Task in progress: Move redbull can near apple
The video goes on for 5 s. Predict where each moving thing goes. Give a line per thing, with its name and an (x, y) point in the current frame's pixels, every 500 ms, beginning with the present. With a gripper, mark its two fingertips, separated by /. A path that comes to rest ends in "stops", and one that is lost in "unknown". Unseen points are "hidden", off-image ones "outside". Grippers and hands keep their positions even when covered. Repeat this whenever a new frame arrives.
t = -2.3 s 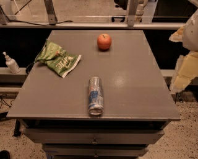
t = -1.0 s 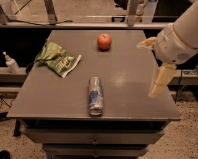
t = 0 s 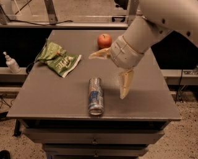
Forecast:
Red Bull can: (96, 96) (96, 96) (96, 96) (95, 96) (95, 97) (98, 92) (105, 70) (106, 66) (106, 63) (111, 48) (116, 37)
robot gripper with yellow fingers: (89, 57)/(122, 99) (80, 67)/(119, 101) (71, 77)/(117, 104) (77, 87)/(107, 103) (83, 92)/(104, 103) (90, 89)/(106, 98) (98, 68)/(115, 76) (98, 64)/(115, 73) (98, 60)/(115, 70) (103, 46)/(119, 54) (108, 35)/(122, 43)

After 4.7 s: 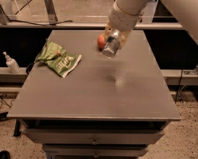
Red Bull can: (113, 43) (116, 37) (117, 39) (118, 41) (120, 43) (119, 45) (117, 46) (118, 48) (121, 49) (122, 50) (120, 49)
robot gripper with yellow fingers: (105, 41)/(120, 49) (109, 35)/(122, 43) (110, 38)/(122, 44) (112, 39)/(123, 46) (113, 41)/(125, 48) (112, 42)/(124, 49) (110, 43)/(123, 51) (103, 34)/(131, 54) (101, 27)/(134, 51) (102, 20)/(135, 46) (103, 11)/(135, 42)

